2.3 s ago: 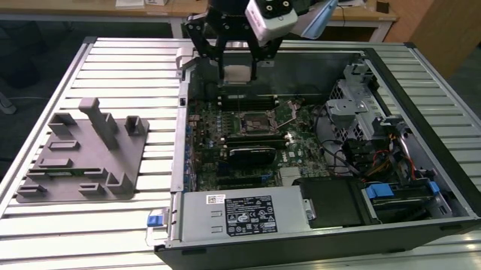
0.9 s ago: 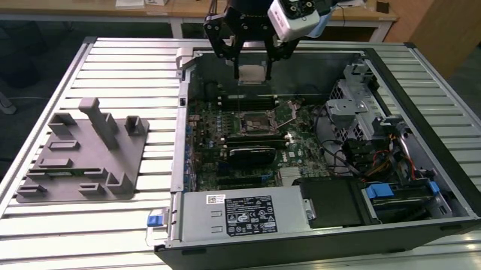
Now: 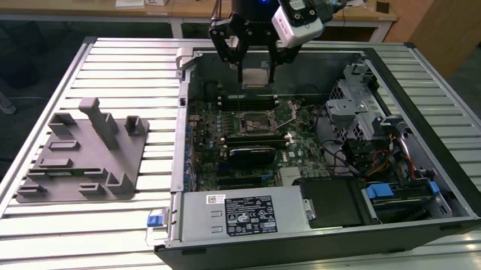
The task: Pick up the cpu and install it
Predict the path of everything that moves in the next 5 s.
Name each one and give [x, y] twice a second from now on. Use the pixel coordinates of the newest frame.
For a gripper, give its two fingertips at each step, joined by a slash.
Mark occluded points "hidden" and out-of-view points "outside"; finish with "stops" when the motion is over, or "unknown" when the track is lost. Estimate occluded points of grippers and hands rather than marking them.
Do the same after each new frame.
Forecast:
silver cpu chip: [255, 77] [256, 78] [257, 79] [257, 80] [258, 82] [259, 83] [260, 84] [261, 86] stops
gripper: [267, 80]/[242, 79] [268, 81]/[242, 81] [268, 82]/[243, 81] [269, 82]/[245, 82] [269, 83]/[246, 83] [270, 84]/[247, 84] [271, 86]/[248, 85] [273, 88]/[250, 87] stops

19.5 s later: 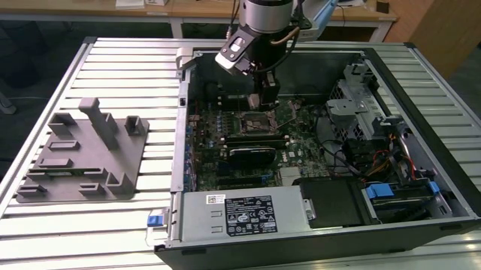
silver cpu chip: [259, 100] [259, 101] [259, 103] [259, 104] [258, 104] [258, 106] [258, 107] [258, 108] [258, 110] [258, 112] [257, 114]
gripper: [263, 110]/[259, 96] [263, 111]/[259, 97] [263, 112]/[258, 98] [262, 113]/[258, 99] [262, 114]/[258, 100] [262, 115]/[258, 101] [262, 116]/[258, 102] [262, 118]/[258, 104] [261, 119]/[257, 105] [261, 121]/[257, 107] [260, 123]/[257, 109]

